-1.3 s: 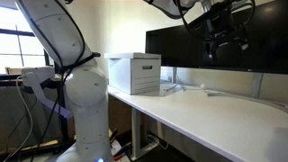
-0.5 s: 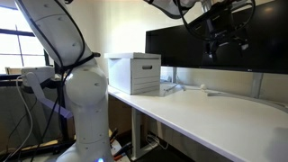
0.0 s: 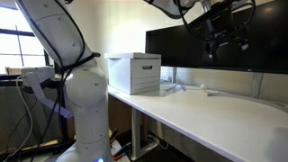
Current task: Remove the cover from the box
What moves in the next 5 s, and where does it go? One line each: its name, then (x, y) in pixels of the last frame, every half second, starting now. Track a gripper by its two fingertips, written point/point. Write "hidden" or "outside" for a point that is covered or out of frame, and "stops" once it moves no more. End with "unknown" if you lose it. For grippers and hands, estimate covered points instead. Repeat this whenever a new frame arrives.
gripper: (243, 58)/(218, 63) (243, 58)/(217, 63) (242, 58)/(217, 63) (244, 57)/(219, 62) (225, 62)/(204, 64) (192, 65)/(177, 64) (162, 57)/(150, 52) (137, 52)/(128, 43) (126, 57)/(117, 46) (131, 51)/(125, 41) (135, 57)/(131, 48)

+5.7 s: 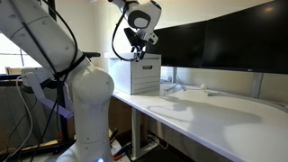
gripper: (136, 62)/(132, 53) (136, 62)/(132, 53) (137, 61)/(133, 52) (134, 60)/(130, 51) (133, 59)/(130, 53) (131, 56)/(129, 51) (131, 53)/(128, 48) (134, 45)/(131, 39) (137, 39)/(134, 33) (135, 43)/(131, 33) (134, 50)/(129, 41)

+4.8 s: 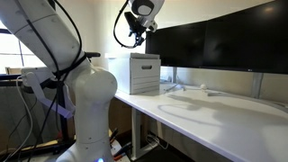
gripper: (134, 47)/(130, 37) (135, 54)/(129, 45) (134, 57)/(129, 49) (133, 58)/(127, 50) (130, 59)/(124, 51) (128, 59)/(124, 53) (128, 57)/(124, 52) (128, 55)/(124, 49) (128, 47)/(124, 42) (128, 43)/(124, 37) (128, 43)/(125, 37)

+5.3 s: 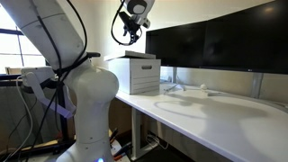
white cardboard box lid: (130, 56) (129, 56) (129, 57) (128, 56) (126, 56) (125, 55) (125, 55) (125, 55) (122, 56) (118, 58) (117, 60)
gripper: (130, 45)/(125, 37) (131, 53)/(126, 45) (126, 56)/(121, 50) (110, 54)/(108, 52) (101, 41)/(98, 39) (122, 39)/(115, 36) (128, 44)/(120, 40) (127, 51)/(119, 47) (113, 56)/(105, 52) (107, 48)/(99, 45) (124, 40)/(117, 37)

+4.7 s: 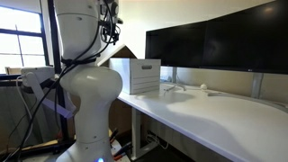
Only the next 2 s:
gripper: (115, 45)/(107, 41) (130, 37)/(122, 34) (126, 29)/(116, 26) (138, 20)/(125, 21) (158, 21)/(143, 25)

